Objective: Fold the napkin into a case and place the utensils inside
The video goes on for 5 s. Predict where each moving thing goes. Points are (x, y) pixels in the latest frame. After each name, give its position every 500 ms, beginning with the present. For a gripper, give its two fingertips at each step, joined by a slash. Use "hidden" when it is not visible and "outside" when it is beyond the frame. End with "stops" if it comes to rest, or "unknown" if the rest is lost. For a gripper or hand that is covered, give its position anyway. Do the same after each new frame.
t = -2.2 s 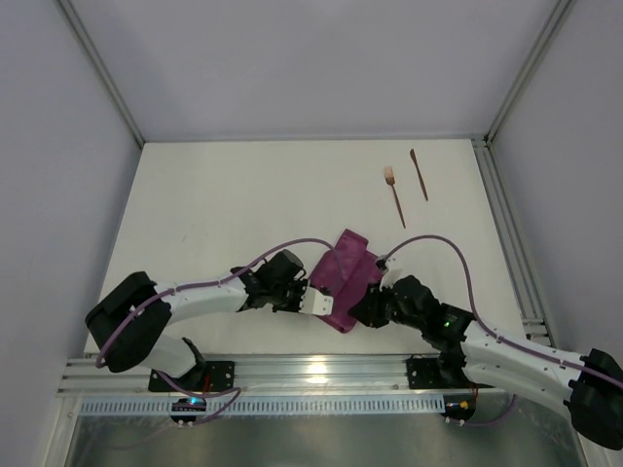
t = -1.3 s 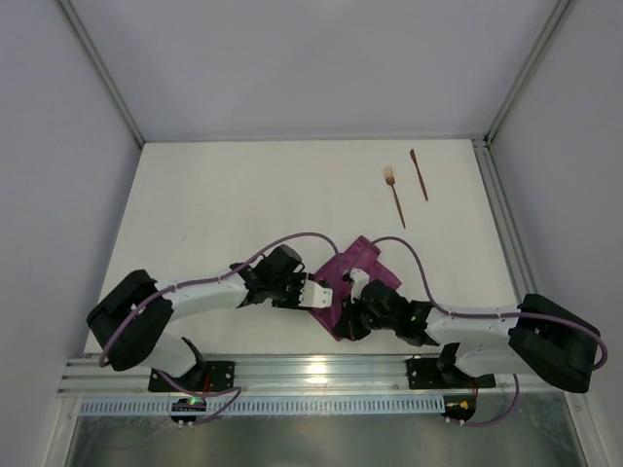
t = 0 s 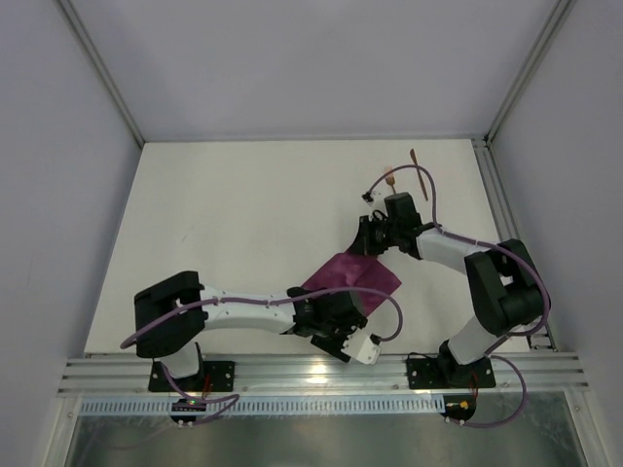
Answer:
purple cloth napkin: (350, 286) (350, 286) (356, 282) (339, 282) (322, 283) (318, 280) stops
robot's left gripper: (343, 323)/(334, 342) (338, 333)/(336, 338) (330, 303)/(330, 303) (312, 270)/(312, 270) (294, 254)/(294, 254) (292, 242)/(292, 242) (291, 242)/(291, 242) (291, 242)/(291, 242) (290, 241)/(292, 242) (280, 224)/(293, 233) (288, 236)/(293, 242)
robot's right gripper: (350, 252)/(350, 252) (348, 258)/(348, 258) (350, 262)/(350, 262) (350, 268)/(350, 268) (334, 285)/(334, 285) (331, 294)/(331, 294) (344, 285)/(347, 284) (338, 277)/(349, 273) (343, 291)/(344, 291) stops

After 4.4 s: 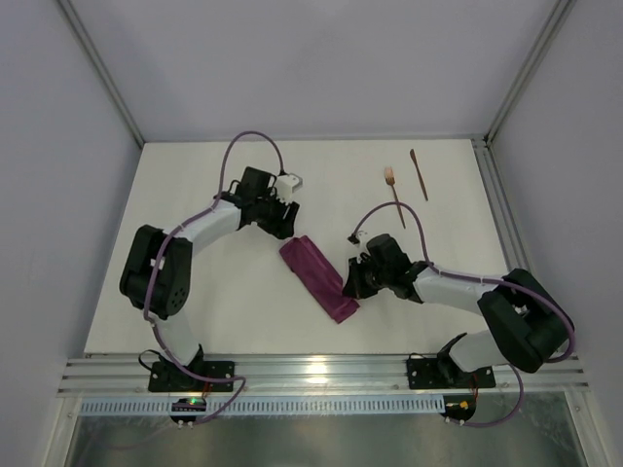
robot's left gripper: (281, 225)/(293, 234) (288, 234)/(293, 240) (296, 239)/(297, 240) stops
robot's right gripper: (344, 293)/(344, 293) (342, 295)/(342, 295) (342, 295)/(342, 295) (342, 294)/(351, 291) (344, 304)/(348, 303) (347, 301)/(348, 300) (346, 299)/(350, 298) (344, 296)/(348, 296) (342, 296)/(342, 296) (344, 299)/(352, 298) (345, 304)/(353, 303)

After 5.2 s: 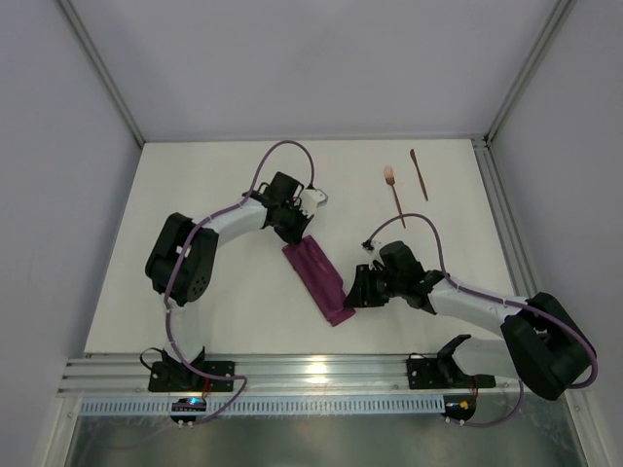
purple cloth napkin: (318, 280) (318, 280) (317, 278) (315, 273) (314, 270) stops
robot's left gripper: (300, 241)/(300, 242) (300, 241)/(300, 242) (296, 236)/(303, 244) (297, 223)/(306, 235) (310, 248)/(317, 263) (289, 246)/(294, 265) (304, 234)/(298, 257) (316, 243)/(307, 264) (324, 245)/(314, 264) (317, 259)/(315, 263) (306, 271)/(304, 277)
robot's right gripper: (344, 304)/(350, 304) (338, 301)/(343, 301) (337, 300)/(337, 300) (332, 289)/(332, 289) (334, 284)/(334, 284) (334, 289)/(334, 289) stops

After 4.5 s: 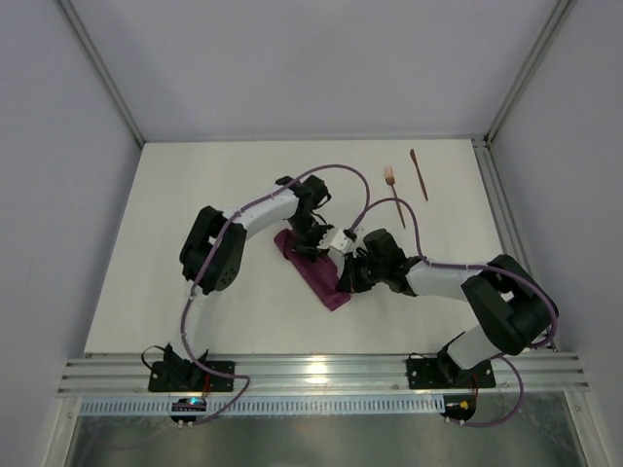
robot's left gripper: (317, 259)/(315, 263) (306, 271)/(304, 277) (320, 243)/(314, 263) (262, 226)/(255, 245) (266, 252)/(263, 258) (282, 231)/(282, 231) (290, 230)/(291, 231) (291, 218)/(298, 229) (305, 211)/(310, 225) (318, 262)/(323, 279) (316, 267)/(327, 282)

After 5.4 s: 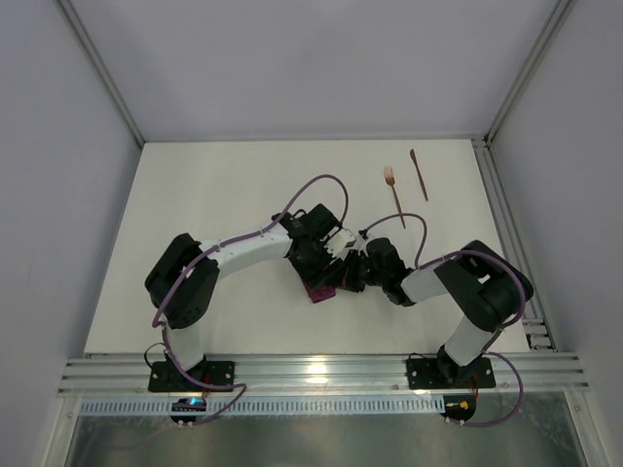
purple cloth napkin: (308, 257) (303, 249) (302, 247) (303, 244) (304, 243) stops
robot's left gripper: (307, 273)/(319, 289) (295, 263)/(310, 283) (300, 265)/(310, 279) (303, 268)/(303, 268) (298, 267)/(298, 267) (297, 266)/(298, 267) (295, 264)/(301, 271) (290, 249)/(296, 266) (295, 246)/(303, 264) (300, 243)/(309, 270) (310, 243)/(317, 267)
robot's right gripper: (325, 282)/(325, 282) (316, 271)/(316, 271) (316, 272)/(316, 272) (313, 269)/(318, 271) (314, 258)/(320, 260) (307, 259)/(314, 262) (307, 262)/(307, 262) (299, 249)/(299, 249) (303, 254)/(303, 254) (309, 261)/(309, 262) (323, 262)/(330, 265)

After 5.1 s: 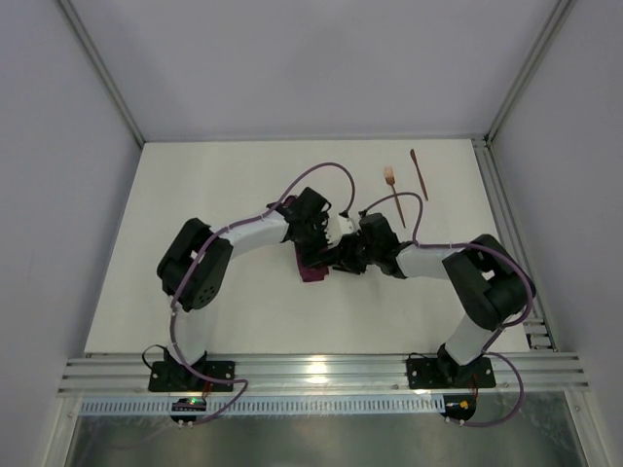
purple cloth napkin: (305, 238) (304, 234) (303, 230) (302, 228) (301, 233) (298, 243) (294, 253) (293, 254) (295, 255) (303, 263) (316, 275)
robot's left gripper: (312, 243)/(318, 265) (314, 243)/(319, 262) (317, 250)/(317, 250) (301, 249)/(301, 249) (295, 252)/(295, 252) (285, 270)/(285, 270) (284, 279)/(284, 280) (287, 279)/(286, 281) (287, 279)/(287, 282) (298, 272)/(295, 289) (263, 268)/(267, 283)
robot's right gripper: (326, 263)/(333, 266) (327, 262)/(335, 266) (327, 261)/(334, 265) (331, 248)/(333, 249) (321, 241)/(325, 243) (313, 230)/(321, 234) (306, 210)/(318, 214) (284, 218)/(297, 214) (293, 226)/(293, 226) (318, 230)/(318, 230) (346, 257)/(346, 257)

